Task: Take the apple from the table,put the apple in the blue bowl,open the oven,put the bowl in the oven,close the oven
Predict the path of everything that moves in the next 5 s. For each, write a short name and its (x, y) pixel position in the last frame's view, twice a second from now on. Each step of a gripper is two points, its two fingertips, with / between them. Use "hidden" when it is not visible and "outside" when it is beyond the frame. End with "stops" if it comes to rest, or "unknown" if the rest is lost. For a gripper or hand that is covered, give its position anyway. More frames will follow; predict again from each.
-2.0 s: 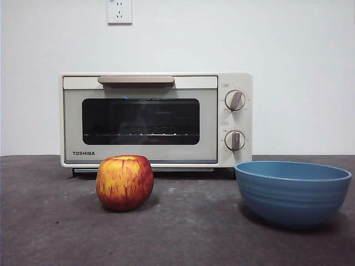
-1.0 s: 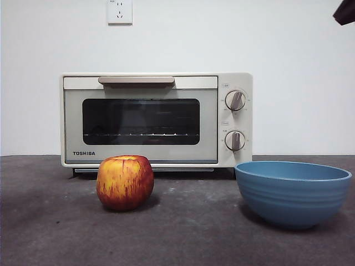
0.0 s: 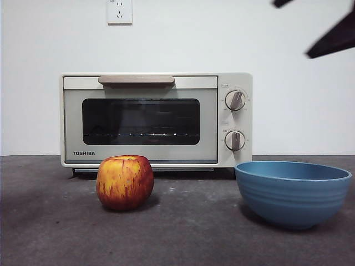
red and yellow apple: (125, 183) (125, 183) (125, 183) (125, 183) (148, 119) (222, 70) (288, 135) (288, 181) (288, 188) stops
left gripper: outside outside outside outside outside outside outside outside (26, 25)/(29, 20) (90, 37)/(93, 33) (120, 75)/(124, 72)
right gripper: (275, 6)/(308, 56) (162, 47)/(207, 83) (91, 132)/(144, 142) (96, 185)/(149, 184) (120, 127)/(170, 129) (196, 77)/(245, 81) (259, 146)/(315, 140) (259, 184)/(312, 180) (282, 112)/(330, 107) (354, 100)/(354, 97) (352, 100)/(354, 97)

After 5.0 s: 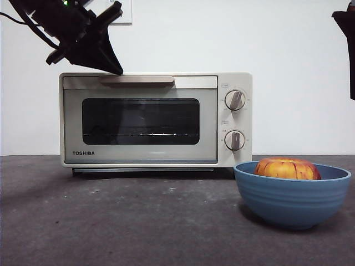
red and yellow apple: (288, 188) (288, 188) (288, 188) (288, 188) (282, 183) (269, 162) (172, 87) (162, 106) (169, 110) (167, 116) (167, 117)
blue bowl: (293, 194) (293, 194) (293, 194) (293, 194) (290, 189) (276, 169) (173, 95) (164, 112) (170, 116) (169, 122) (169, 122)
oven door with window and handle: (141, 120) (140, 120) (126, 150) (123, 175) stops
left gripper: (120, 75)/(123, 71) (135, 80)/(138, 76) (113, 113)/(118, 110) (79, 33)/(84, 30) (2, 4)/(5, 1) outside outside outside outside outside outside
right gripper: (352, 100)/(354, 97) (351, 99)/(354, 97) (351, 106)/(354, 103) (332, 141)/(354, 139) (316, 173)/(350, 175) (311, 157)/(328, 154) (206, 97)/(210, 102) (193, 113)/(194, 119) (197, 117)/(200, 122) (193, 118)/(198, 124) (187, 112)/(199, 119)

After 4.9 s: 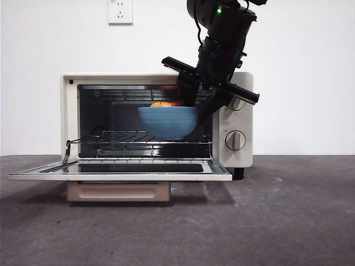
blue bowl: (169, 122) (169, 122) (169, 122) (169, 122) (169, 122) (169, 122) (173, 116) stops
oven door with window and handle: (123, 175) (123, 175) (123, 175) (123, 175) (123, 175) (123, 175) (134, 136) (141, 120) stops
left gripper: outside outside outside (8, 100)/(11, 96) (12, 153)/(16, 148) (27, 188)/(31, 183) (62, 155)/(65, 150) (74, 116)/(75, 111) (61, 95)/(63, 90) (16, 50)/(19, 44) outside
right gripper: (186, 117)/(198, 125) (195, 75)/(208, 81) (209, 23)/(224, 27) outside outside outside outside outside outside (265, 11)/(278, 22) (281, 17)/(287, 24)

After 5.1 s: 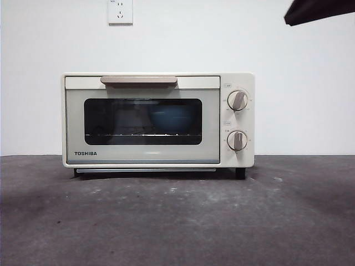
right gripper: (285, 18)/(289, 25) (293, 12)/(298, 18) (294, 10)/(298, 17) (294, 9)/(298, 16) (294, 9)/(298, 16) (294, 9)/(298, 16) (294, 9)/(298, 16) (294, 9)/(298, 16) outside outside outside

